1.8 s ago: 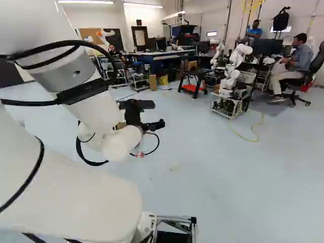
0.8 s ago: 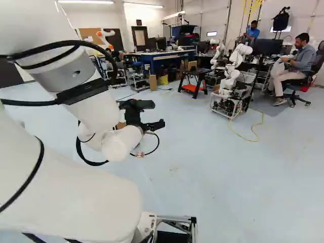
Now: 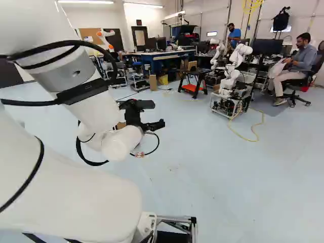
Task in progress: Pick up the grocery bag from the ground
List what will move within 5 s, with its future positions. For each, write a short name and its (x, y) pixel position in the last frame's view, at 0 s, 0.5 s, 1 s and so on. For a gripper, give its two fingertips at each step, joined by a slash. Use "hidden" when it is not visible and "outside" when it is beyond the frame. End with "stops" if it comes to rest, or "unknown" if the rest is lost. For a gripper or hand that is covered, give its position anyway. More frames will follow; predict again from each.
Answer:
brown paper grocery bag: (126, 138) (125, 140) (124, 144) (130, 148) (140, 152) (152, 158) (155, 168) (153, 177) (152, 184) stops
black two-finger gripper: (117, 123)/(164, 123) (117, 123)/(164, 123) (117, 123)/(164, 123) (117, 123)/(164, 123) (117, 123)/(164, 123) (117, 123)/(164, 123) (117, 123)/(164, 123) (117, 123)/(164, 123) (117, 123)/(164, 123) (121, 130)/(164, 130) (124, 136)/(163, 136)

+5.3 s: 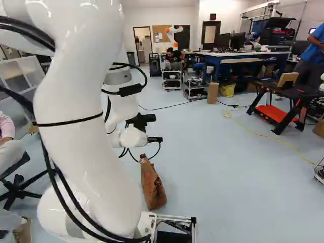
black two-finger gripper: (126, 139)/(162, 139) (129, 143)/(161, 144) (133, 149)/(161, 149) (137, 154)/(163, 154) (140, 159)/(164, 159) (142, 163)/(165, 162) (145, 166)/(163, 165) (150, 168)/(158, 168) (152, 167)/(155, 167) (151, 164)/(153, 164) (149, 159)/(151, 159)

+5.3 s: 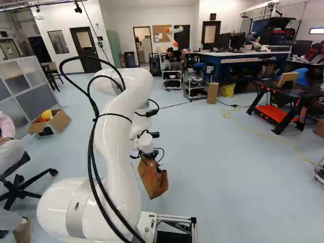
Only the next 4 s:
brown paper grocery bag: (152, 175) (150, 171) (148, 167) (146, 162) (145, 159) (145, 154) (146, 145) (149, 137) (151, 132)
black two-finger gripper: (148, 156)/(150, 156) (145, 151)/(148, 151) (143, 145)/(145, 145) (140, 140)/(143, 140) (139, 137)/(141, 137) (139, 133)/(141, 133) (139, 129)/(142, 129) (140, 124)/(143, 124) (141, 121)/(144, 121)

